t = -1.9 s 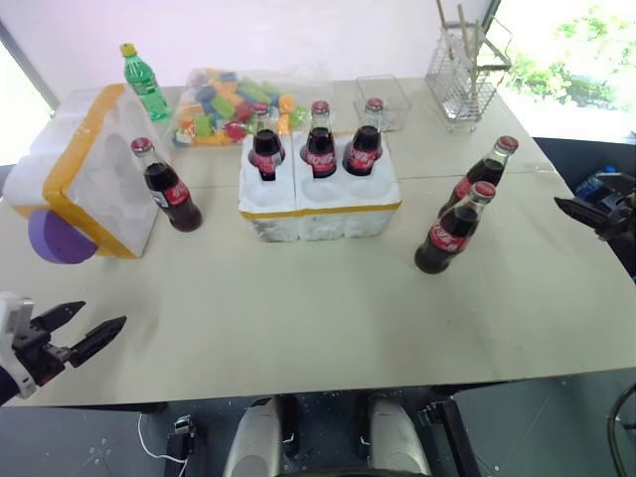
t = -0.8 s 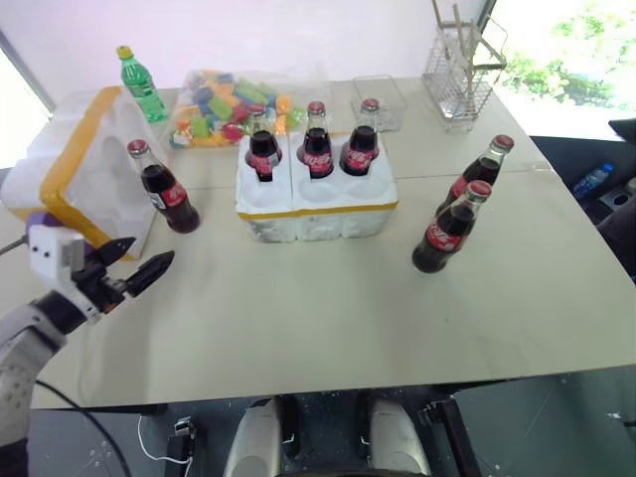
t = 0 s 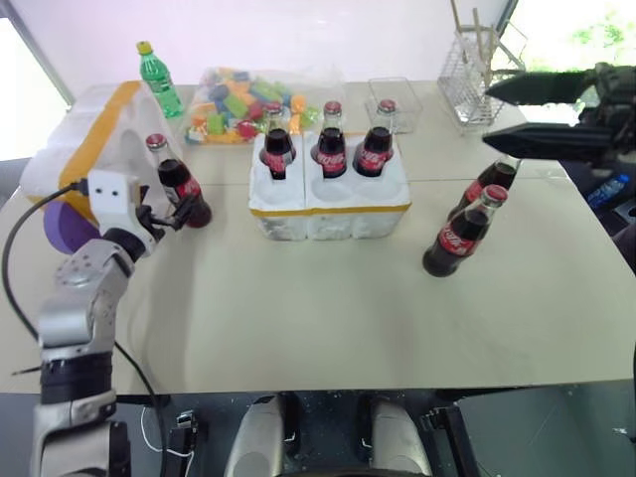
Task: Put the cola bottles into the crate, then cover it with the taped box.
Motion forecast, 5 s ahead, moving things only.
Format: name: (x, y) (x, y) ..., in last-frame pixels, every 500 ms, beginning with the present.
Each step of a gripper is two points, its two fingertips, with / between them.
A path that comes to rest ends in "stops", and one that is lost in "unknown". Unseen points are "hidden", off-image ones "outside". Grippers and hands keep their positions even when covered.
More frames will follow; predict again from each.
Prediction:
glass cola bottle: (172, 188) (183, 184) (182, 154) (249, 131) (270, 148) (273, 164) (277, 180) stops
glass cola bottle: (460, 234) (460, 234) (460, 234) (460, 234) (460, 234) (460, 234) (460, 234) (460, 234) (460, 234) (464, 235) (466, 222)
left gripper: (148, 186)/(195, 196) (167, 177)/(209, 183) (179, 145)/(216, 154) (252, 131)/(285, 142) (259, 126)/(291, 142) (244, 105)/(277, 128) (230, 83)/(262, 114) (280, 156)/(288, 201) (307, 187)/(311, 233) (311, 182)/(319, 229) (308, 179)/(318, 225)
right gripper: (482, 138)/(484, 92) (465, 153)/(469, 107) (459, 158)/(467, 112) (453, 155)/(466, 113) (459, 149)/(475, 109) (468, 136)/(486, 94) (477, 122)/(498, 80) outside (478, 253)/(521, 242) (459, 253)/(500, 241) (445, 236)/(486, 225)

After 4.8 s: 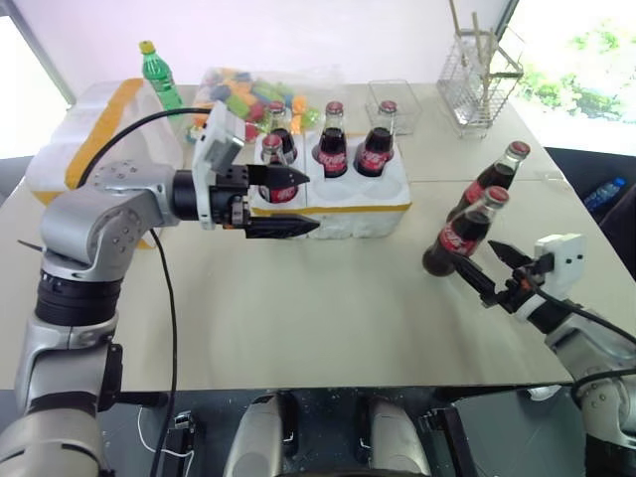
glass cola bottle: (463, 235) (470, 202) (478, 170) (402, 132) (335, 142) (319, 145) (308, 151) (304, 153) (314, 152) (328, 157) (326, 173)
left gripper: (310, 179)/(320, 225) (305, 180)/(315, 225) (299, 181)/(310, 225) (274, 174)/(292, 219) (263, 168)/(285, 212) (264, 168)/(286, 212) (266, 169)/(288, 212) (266, 169)/(288, 213) (265, 169)/(288, 212) (270, 169)/(291, 211) (275, 168)/(293, 211)
right gripper: (448, 251)/(488, 241) (440, 212)/(482, 202) (431, 172)/(476, 164) (354, 141)/(398, 132) (301, 155)/(339, 142) (296, 161)/(330, 144) (295, 169)/(326, 146) (293, 170)/(322, 145) (298, 168)/(327, 145) (310, 172)/(339, 153) (306, 185)/(338, 157)

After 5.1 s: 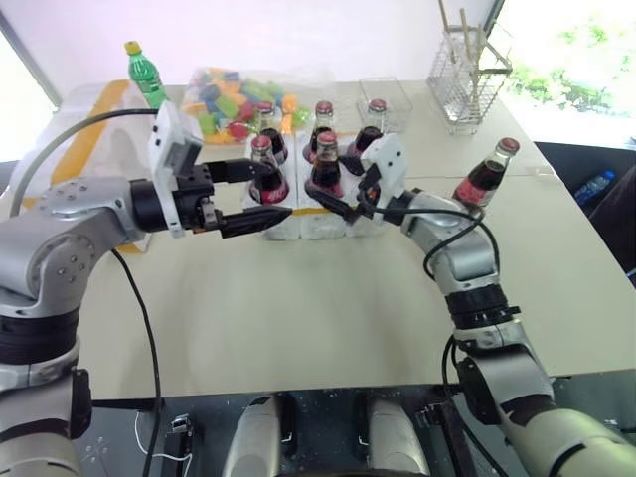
glass cola bottle: (483, 189) (483, 189) (483, 189) (483, 189) (455, 167) (427, 145) (399, 135) (379, 166) (373, 176) stops
left gripper: (275, 168)/(293, 211) (293, 178)/(311, 219) (305, 181)/(321, 224) (313, 182)/(329, 229) (309, 182)/(326, 228) (306, 183)/(324, 226) (302, 182)/(321, 225) (297, 180)/(317, 223) (213, 179)/(244, 220) (70, 158)/(125, 218) (21, 168)/(82, 238)
right gripper: (305, 188)/(338, 157) (422, 211)/(467, 192) (454, 205)/(498, 196) (462, 193)/(499, 191) (429, 170)/(467, 166) (395, 148)/(435, 140) (366, 141)/(405, 130) (349, 171)/(388, 157) (397, 167)/(436, 138) (445, 168)/(469, 120) (449, 173)/(461, 115)

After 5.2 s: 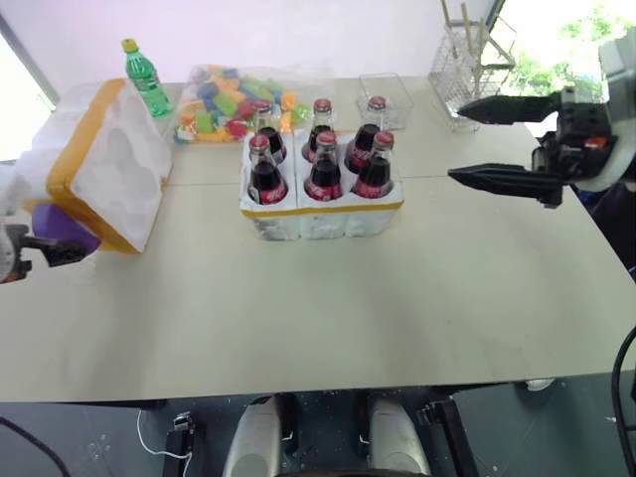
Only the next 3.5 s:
white foam box with yellow tape: (96, 167) (97, 164) (111, 114) (124, 65) (186, 47) (248, 84) (311, 122) (336, 137)
left gripper: (28, 184)/(86, 252) (75, 204)/(109, 233) (83, 166)/(114, 188) (92, 129)/(119, 143) (131, 103)/(152, 110) (169, 122)/(184, 116) (207, 141)/(216, 122) (209, 171)/(216, 129)
right gripper: (447, 173)/(457, 112) (440, 183)/(452, 121) (443, 178)/(458, 120) (446, 174)/(465, 118) (449, 173)/(470, 120) (452, 177)/(475, 127) (455, 180)/(480, 133) (460, 188)/(486, 144)

